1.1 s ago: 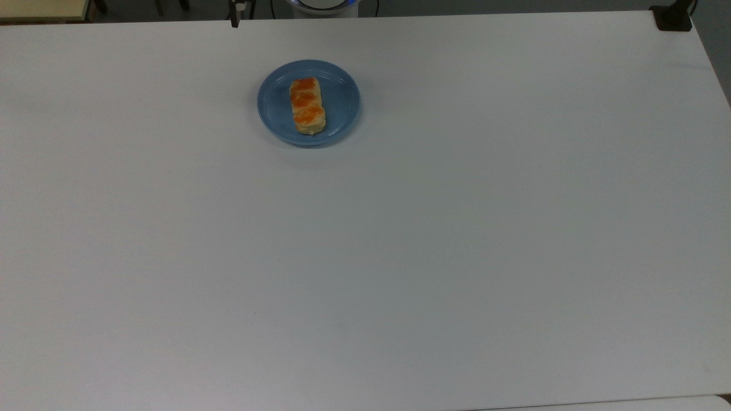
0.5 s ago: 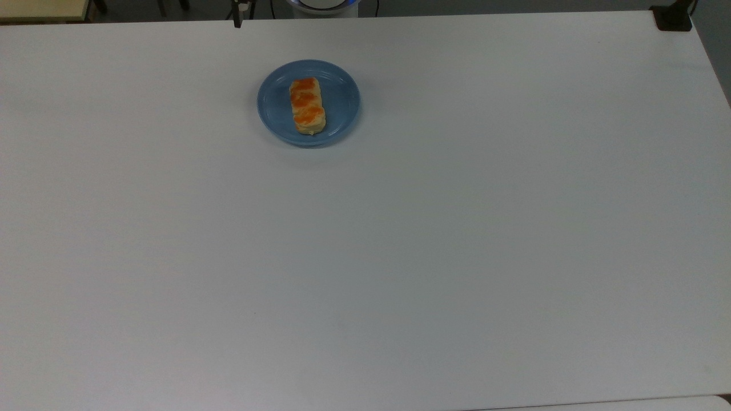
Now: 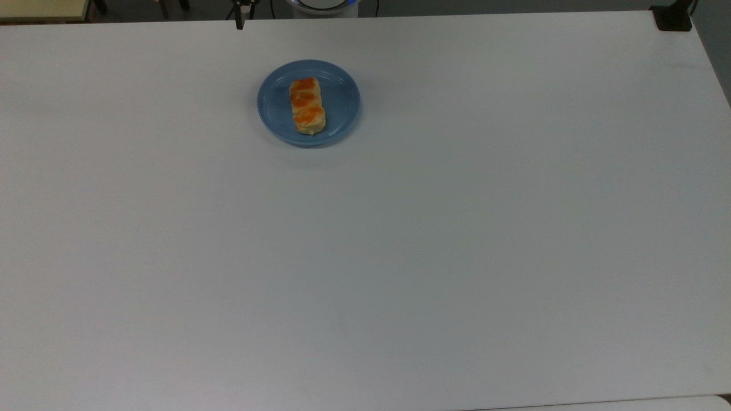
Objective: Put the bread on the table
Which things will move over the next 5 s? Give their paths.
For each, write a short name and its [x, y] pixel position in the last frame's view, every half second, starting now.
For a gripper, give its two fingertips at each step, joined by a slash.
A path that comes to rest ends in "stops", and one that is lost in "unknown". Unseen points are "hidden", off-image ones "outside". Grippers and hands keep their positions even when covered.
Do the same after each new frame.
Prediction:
golden bread loaf: [307, 106] [307, 106] [307, 106] [307, 106] [307, 106] [307, 106] [307, 106] [307, 106] [307, 106] [308, 106] [343, 87]
black two-finger gripper: [167, 17]/[240, 29] [169, 19]/[241, 31] [174, 17]/[246, 27] [195, 9]/[264, 16] [198, 8]/[267, 8] outside [248, 35]/[304, 31] [280, 85]/[332, 82] [288, 111]/[333, 108] [300, 107]/[317, 105] [335, 86]/[352, 84]

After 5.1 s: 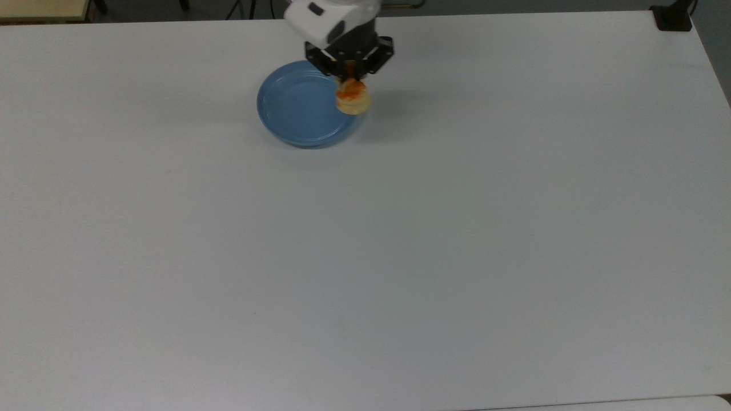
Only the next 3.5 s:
golden bread loaf: [351, 83] [405, 126] [409, 148] [406, 153] stops
black two-finger gripper: [342, 82]/[360, 80] [399, 127]/[415, 125] [403, 149]/[418, 147] [388, 155]/[431, 152] [370, 141]/[425, 140] [261, 65]/[327, 76] outside outside

